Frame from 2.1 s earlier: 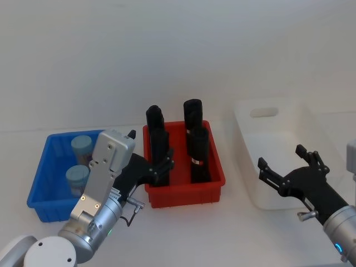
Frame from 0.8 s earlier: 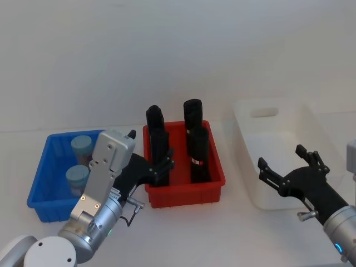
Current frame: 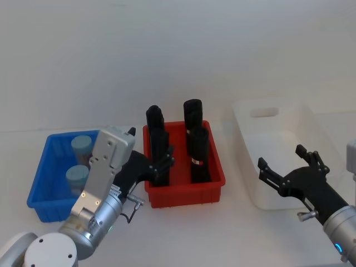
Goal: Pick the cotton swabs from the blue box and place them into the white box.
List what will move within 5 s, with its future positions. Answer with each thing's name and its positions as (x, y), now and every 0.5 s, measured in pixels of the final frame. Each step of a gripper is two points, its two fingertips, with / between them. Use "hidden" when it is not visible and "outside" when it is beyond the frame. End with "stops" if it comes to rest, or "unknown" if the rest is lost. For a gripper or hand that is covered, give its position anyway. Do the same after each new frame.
cotton swab jar with blue lid: (79, 181) (79, 181) hidden (79, 181) (79, 181) (79, 181) (79, 181) (81, 181) (81, 177) (86, 157) (103, 134)
robot's left gripper: (133, 133)/(169, 149) (116, 122)/(153, 136) (88, 128)/(124, 137) (68, 139)/(103, 146) (60, 150)/(94, 155) (60, 156)/(93, 160) (62, 162)/(94, 166) (69, 167)/(90, 170) (68, 163)/(89, 166) (72, 136)/(93, 140) (91, 111)/(112, 119)

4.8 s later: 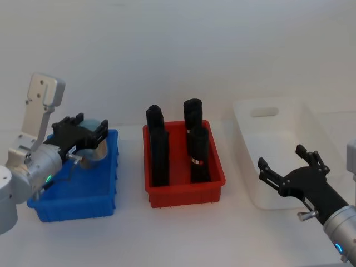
cotton swab jar with blue lid: (92, 140) (118, 124) (151, 119) (181, 119) (198, 122) (204, 123) stops
robot's left gripper: (81, 120)/(103, 126) (109, 101)/(129, 111) (143, 92)/(161, 105) (181, 91)/(197, 108) (199, 93)/(213, 111) (204, 93)/(218, 112) stops
robot's right gripper: (261, 161)/(297, 148) (261, 161)/(297, 148) (261, 161)/(297, 148) (261, 161)/(297, 148) (255, 162)/(291, 147) (233, 165)/(266, 143) (217, 169)/(247, 142) (212, 162)/(241, 134) (206, 155)/(234, 127) (197, 151)/(225, 123) (190, 147)/(211, 124)

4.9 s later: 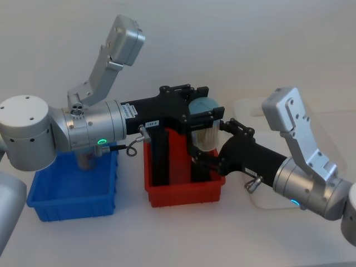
cotton swab jar with blue lid: (205, 124) (202, 124) (206, 125) (227, 125) (265, 123) (299, 129) (306, 159) (309, 165) stops
robot's left gripper: (206, 94)/(220, 112) (205, 92)/(221, 113) (201, 89)/(223, 118) (201, 89)/(223, 118) (201, 89)/(223, 118) (202, 89)/(223, 118) (202, 89)/(223, 118) (202, 89)/(223, 118) (201, 89)/(223, 118) (192, 97)/(216, 124) (178, 106)/(206, 131)
robot's right gripper: (191, 148)/(214, 124) (189, 145)/(206, 126) (194, 145)/(212, 126) (214, 145)/(233, 128) (251, 137)/(272, 126) (290, 139)/(313, 132) (305, 148)/(340, 142) (309, 146)/(344, 140) (309, 144)/(345, 139) (285, 152)/(321, 143) (262, 161)/(298, 148)

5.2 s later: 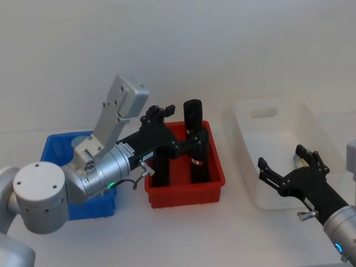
robot's left gripper: (172, 110)/(201, 135) (157, 120)/(189, 141) (141, 130)/(176, 148) (133, 135)/(169, 152) stops
robot's right gripper: (261, 161)/(297, 148) (261, 161)/(297, 148) (261, 161)/(297, 148) (261, 161)/(297, 148) (261, 161)/(297, 148) (257, 162)/(292, 148) (242, 158)/(274, 143) (225, 151)/(253, 134) (205, 148)/(231, 130) (193, 151)/(217, 132) (188, 152)/(211, 134)

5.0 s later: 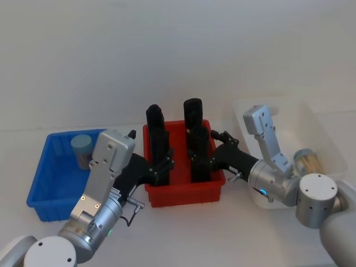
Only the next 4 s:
black roll of garbage bags: (200, 155) (200, 151) (200, 147) (213, 131) (229, 113) (260, 111) (272, 119) (267, 161) (264, 162)
robot's right gripper: (188, 152)/(211, 134) (186, 150)/(201, 137) (190, 139)/(200, 131) (200, 117)/(210, 111) (222, 101)/(233, 95) (254, 97)/(266, 92) (266, 105)/(278, 100) (256, 113)/(283, 103) (252, 116)/(285, 103)

